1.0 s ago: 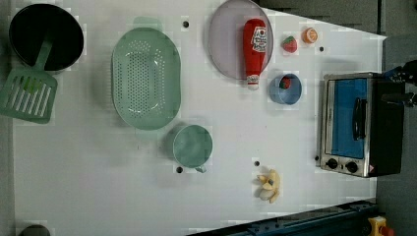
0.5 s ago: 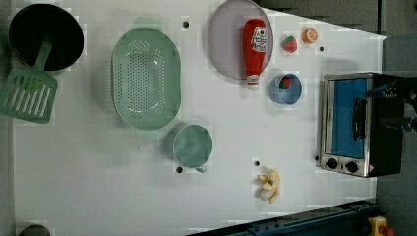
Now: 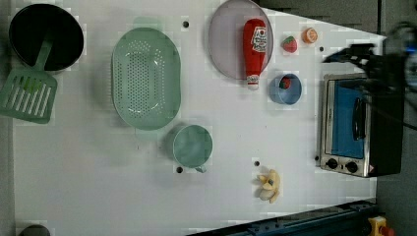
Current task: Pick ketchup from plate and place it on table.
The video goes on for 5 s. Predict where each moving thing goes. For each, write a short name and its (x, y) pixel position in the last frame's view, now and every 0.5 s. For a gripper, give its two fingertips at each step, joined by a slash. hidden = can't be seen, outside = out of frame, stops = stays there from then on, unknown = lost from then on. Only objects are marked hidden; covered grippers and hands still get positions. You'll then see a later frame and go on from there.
red ketchup bottle: (255, 51) (255, 51) (255, 51) (255, 51) (255, 47) (258, 43) (277, 49) (285, 69) (288, 93) (291, 116) (280, 122)
black robot gripper: (323, 61)/(341, 85) (269, 62)/(289, 74) (255, 60)/(273, 68) (247, 57)/(263, 62) (241, 53)/(255, 56) (244, 50)/(258, 53) (262, 55)/(277, 58) (270, 74)/(285, 75) (274, 97)/(288, 96) (277, 120)/(291, 117) (284, 119)/(299, 123)

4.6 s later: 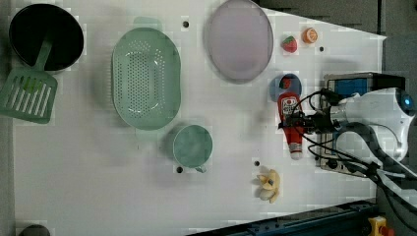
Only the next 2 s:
red ketchup bottle: (292, 123) (275, 122) (260, 122) stops
black robot gripper: (278, 126)/(291, 123) (286, 116)/(302, 123) (297, 106)/(316, 122) (349, 99)/(367, 121) (393, 93)/(409, 121)

